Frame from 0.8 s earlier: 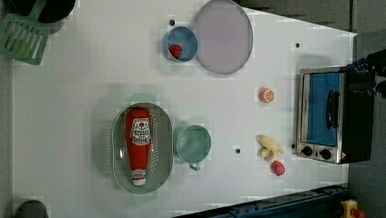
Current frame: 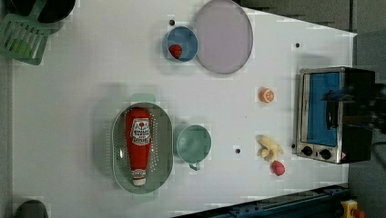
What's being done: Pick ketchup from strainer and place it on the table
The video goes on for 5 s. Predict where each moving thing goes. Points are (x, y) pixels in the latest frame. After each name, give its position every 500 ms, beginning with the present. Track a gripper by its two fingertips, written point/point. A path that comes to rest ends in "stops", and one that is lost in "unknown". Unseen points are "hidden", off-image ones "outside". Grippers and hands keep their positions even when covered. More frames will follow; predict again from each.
red ketchup bottle: (139, 143) (139, 143) (139, 143) (139, 143) (139, 143) (141, 144) (148, 151) (169, 144) (207, 128) (272, 89) (304, 95)
black robot gripper: (323, 96)/(329, 119) (258, 110)/(263, 126) (193, 123)/(197, 133) (134, 134)/(139, 138) (129, 134)/(139, 135) (128, 130)/(141, 132) (135, 137)/(147, 139) (155, 126)/(164, 131) (192, 112)/(201, 112) (261, 73)/(271, 73) (295, 80)/(309, 83)

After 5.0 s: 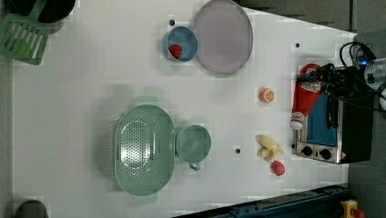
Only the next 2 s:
red ketchup bottle: (306, 94) (274, 109) (245, 119) (235, 118) (233, 116)
black robot gripper: (298, 78)/(311, 81) (265, 94)/(278, 99) (242, 105)/(256, 113) (282, 88)/(297, 104) (322, 73)/(338, 95)

